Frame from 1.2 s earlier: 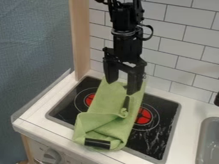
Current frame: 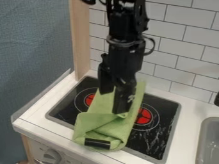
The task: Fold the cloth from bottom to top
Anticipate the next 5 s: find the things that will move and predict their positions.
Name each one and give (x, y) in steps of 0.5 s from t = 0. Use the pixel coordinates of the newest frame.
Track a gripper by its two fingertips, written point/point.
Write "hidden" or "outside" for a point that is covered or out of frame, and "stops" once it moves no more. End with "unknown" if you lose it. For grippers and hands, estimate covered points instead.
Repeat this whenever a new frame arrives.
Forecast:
green cloth: (109, 115) (109, 115) (109, 115) (110, 115) (110, 115) (110, 115) (110, 114) (111, 111) (114, 103) (117, 99) (119, 99)
black robot gripper: (105, 93)/(119, 113) (101, 115)/(108, 136) (101, 131)/(106, 153) (102, 138)/(107, 159) (103, 141)/(108, 161) (103, 146)/(107, 158) (104, 144)/(107, 150) (107, 127)/(110, 132) (115, 104)/(118, 109) (120, 84)/(124, 88) (123, 86)/(126, 89)

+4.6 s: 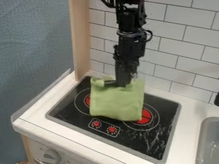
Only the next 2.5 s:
black robot gripper: (119, 83)/(123, 87) (124, 87)/(127, 89) (122, 85)/(127, 89) (117, 80)/(126, 88) (113, 66)/(125, 76) (109, 55)/(123, 67)

